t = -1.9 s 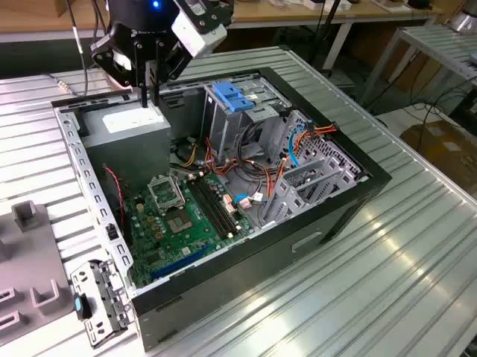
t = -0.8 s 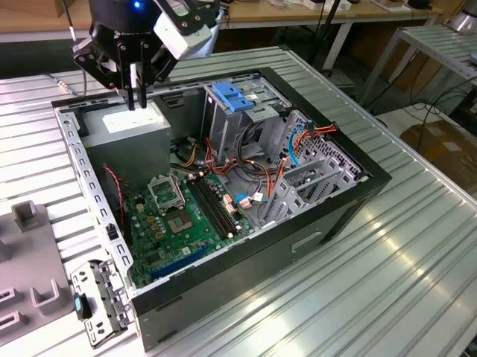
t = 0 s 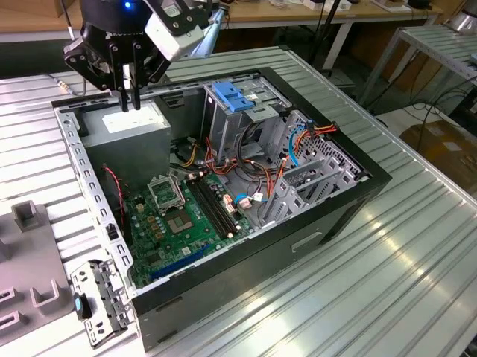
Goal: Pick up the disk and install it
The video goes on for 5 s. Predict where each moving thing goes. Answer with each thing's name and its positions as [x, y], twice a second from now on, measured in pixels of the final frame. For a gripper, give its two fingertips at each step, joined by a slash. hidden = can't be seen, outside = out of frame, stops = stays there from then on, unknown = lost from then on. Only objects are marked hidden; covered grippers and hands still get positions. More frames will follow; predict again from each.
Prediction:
gripper: [137, 109]/[127, 111] [133, 110]/[123, 112] [128, 111]/[118, 113] [124, 112]/[114, 113] [120, 113]/[109, 114] [117, 113]/[106, 115] [113, 114]/[102, 116] [109, 115]/[98, 117] [105, 116]/[94, 118] [102, 117]/[91, 119] [95, 119]/[83, 121]

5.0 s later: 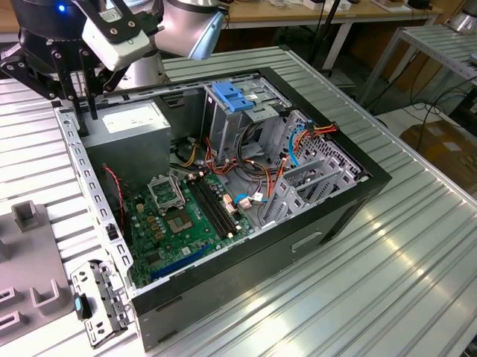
gripper: [95, 119]/[83, 121] [89, 120]/[77, 122] [84, 121]/[72, 123] [78, 123]/[66, 125] [70, 124]/[57, 127] [63, 126]/[51, 128] [58, 127]/[45, 129] [51, 129]/[38, 131] [43, 131]/[29, 133] [37, 132]/[23, 134] [29, 134]/[15, 136]

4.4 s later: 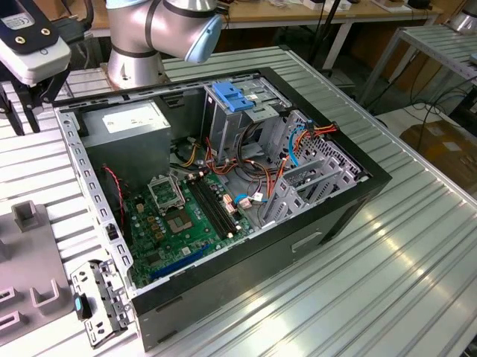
gripper: [38, 132]/[25, 134] [31, 133]/[17, 136] [24, 135]/[10, 138] [16, 137]/[1, 140] [7, 139]/outside outside outside outside outside outside outside

